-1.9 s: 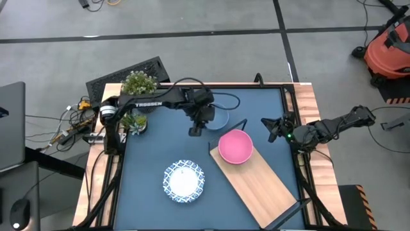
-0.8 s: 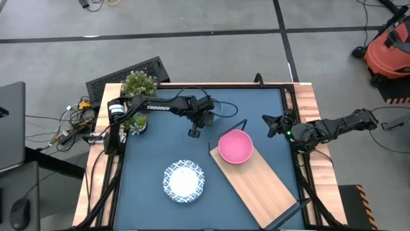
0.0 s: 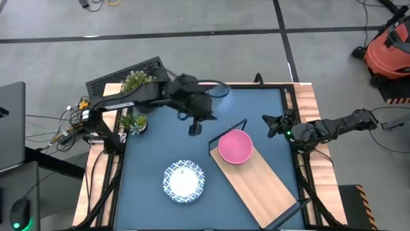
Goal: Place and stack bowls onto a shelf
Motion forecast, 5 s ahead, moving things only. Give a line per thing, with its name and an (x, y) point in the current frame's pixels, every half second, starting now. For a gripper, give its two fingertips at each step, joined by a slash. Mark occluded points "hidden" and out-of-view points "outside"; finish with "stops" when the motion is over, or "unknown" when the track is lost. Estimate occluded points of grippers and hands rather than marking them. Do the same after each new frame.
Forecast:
blue bowl: (217, 103) (239, 136) (239, 143) (234, 143) stops
robot's left gripper: (218, 119)/(218, 119) (237, 157)/(237, 157) (235, 159)/(235, 159) (234, 161)/(234, 161) (234, 157)/(233, 159) (233, 155)/(231, 163) (245, 143)/(245, 146) (244, 140)/(244, 140) (248, 148)/(248, 148) (243, 150)/(243, 150) (242, 146)/(242, 146)
robot's right gripper: (262, 116)/(263, 116) (261, 121)/(262, 120) (261, 123)/(261, 122) (260, 124)/(261, 123) (261, 124)/(261, 123) (261, 124)/(261, 123) (261, 124)/(261, 123) (261, 124)/(262, 123) (261, 124)/(262, 124) (259, 124)/(260, 123) (254, 134)/(254, 133)

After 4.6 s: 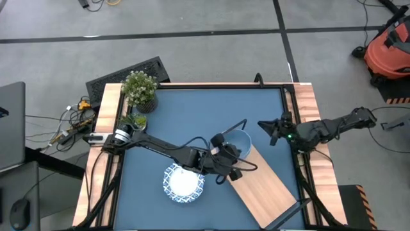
robot's left gripper: (242, 150)/(242, 150) (243, 145)/(243, 145) (243, 137)/(243, 137) (238, 134)/(238, 134) (213, 145)/(213, 145) (220, 155)/(220, 155) (245, 174)/(245, 174) (258, 173)/(258, 173) (258, 178)/(258, 178) (241, 166)/(241, 166) (236, 163)/(236, 163)
robot's right gripper: (258, 123)/(259, 122) (252, 138)/(252, 136) (247, 144)/(248, 142) (246, 148)/(246, 147) (244, 153)/(244, 151) (244, 150)/(243, 148) (259, 132)/(259, 130) (275, 126)/(274, 124) (277, 127)/(276, 125) (276, 126)/(276, 124) (276, 120)/(276, 118)

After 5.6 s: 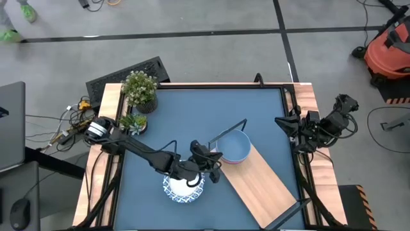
robot's left gripper: (223, 152)/(223, 152) (222, 150)/(222, 150) (222, 153)/(222, 153) (219, 185)/(219, 187) (188, 179)/(193, 186) (169, 182)/(176, 186) (166, 190)/(173, 191) (166, 179)/(174, 180) (165, 178)/(171, 179) (168, 176)/(170, 177) (163, 177)/(168, 179)
robot's right gripper: (276, 120)/(276, 118) (276, 120)/(276, 118) (276, 120)/(276, 118) (274, 122)/(274, 121) (272, 125)/(271, 124) (271, 125)/(271, 124) (269, 129)/(269, 127) (266, 128)/(266, 126) (265, 124)/(266, 122) stops

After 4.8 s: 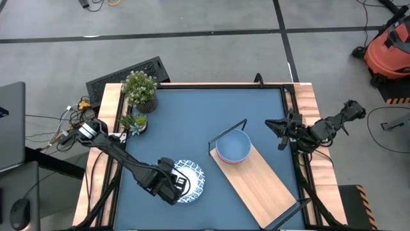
blue and white patterned bowl: (184, 181) (184, 181) (185, 181) (187, 184) (190, 187) (207, 188) (227, 191) (250, 195) (255, 189) (258, 184) (261, 191)
robot's left gripper: (169, 177)/(172, 179) (164, 179)/(170, 180) (167, 179)/(170, 181) (169, 179)/(169, 180) (173, 181)/(173, 181) (183, 180)/(183, 180) (211, 177)/(211, 177) (230, 185)/(230, 185) (236, 182)/(236, 182) (237, 178)/(237, 178) (241, 183)/(241, 183)

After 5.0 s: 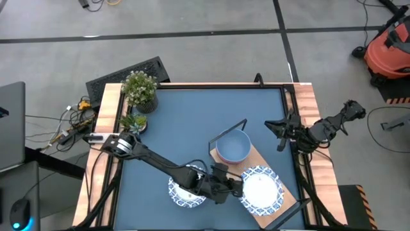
blue and white patterned bowl: (261, 191) (261, 186) (261, 184) (260, 184) (260, 183) (259, 182) (260, 183) (262, 186) (264, 188) stops
robot's left gripper: (241, 183)/(241, 183) (241, 180)/(241, 180) (241, 178)/(241, 178) (241, 177)/(241, 177) (241, 176)/(241, 176) (240, 175)/(240, 175) (240, 174)/(240, 174) (243, 180)/(243, 180) (245, 184)/(245, 184) (245, 180)/(249, 182) (245, 188)/(250, 190)

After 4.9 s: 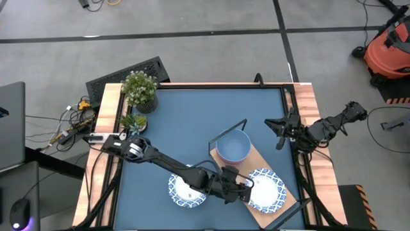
robot's left gripper: (245, 187)/(250, 189) (246, 186)/(251, 189) (243, 193)/(248, 197) (193, 171)/(199, 174) (175, 184)/(181, 186) (166, 181)/(171, 184) (171, 185)/(175, 188) (170, 186)/(174, 190) (169, 179)/(173, 182) (171, 173)/(176, 176) (173, 170)/(177, 174)

